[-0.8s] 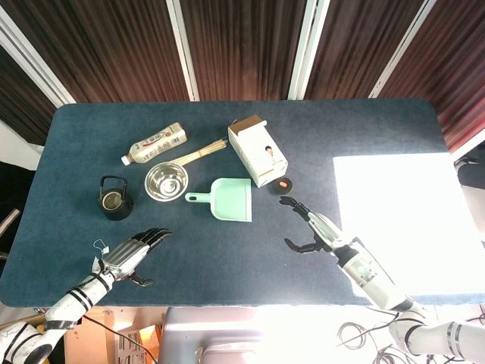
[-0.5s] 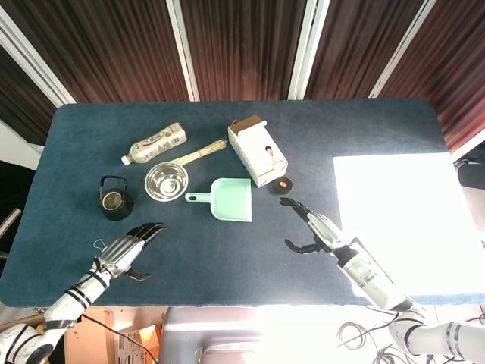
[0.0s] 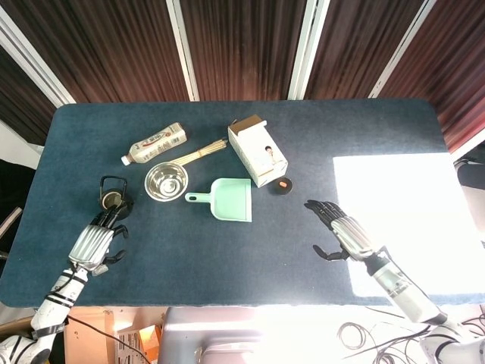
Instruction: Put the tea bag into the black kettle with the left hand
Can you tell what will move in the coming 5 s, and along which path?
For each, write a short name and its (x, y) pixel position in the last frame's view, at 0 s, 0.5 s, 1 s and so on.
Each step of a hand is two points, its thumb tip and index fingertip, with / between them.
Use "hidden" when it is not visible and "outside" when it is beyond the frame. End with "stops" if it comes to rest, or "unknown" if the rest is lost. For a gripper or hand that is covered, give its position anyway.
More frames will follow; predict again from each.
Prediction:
white tea bag: (99, 267) (99, 267) (99, 267) (99, 267) (99, 267) (99, 267) (99, 267) (104, 259) (105, 230) (103, 198) (108, 197)
left robot hand: (124, 252)/(127, 236) (116, 252)/(118, 241) (112, 253)/(112, 244) (108, 251)/(108, 245) (105, 248)/(106, 244) (104, 246)/(105, 243) (102, 246)/(103, 243) (91, 230)/(92, 226) (81, 201)/(81, 197) (77, 176)/(77, 172) (85, 181)/(86, 177)
right robot hand: (314, 246)/(305, 205) (329, 246)/(319, 206) (337, 246)/(326, 206) (337, 247)/(326, 207) (337, 248)/(327, 208) (337, 248)/(327, 208) (338, 249)/(328, 208) (340, 249)/(329, 208) (341, 248)/(331, 208) (344, 247)/(333, 207) (348, 245)/(338, 205)

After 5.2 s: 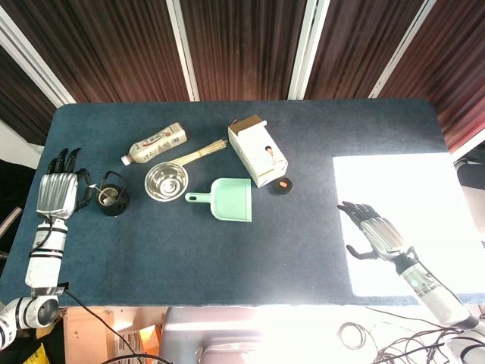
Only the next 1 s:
left robot hand: (89, 188)/(90, 184) (107, 227)/(105, 194) (89, 254)/(85, 202)
right robot hand: (347, 246)/(337, 206) (347, 248)/(337, 209) (364, 256)/(354, 215)

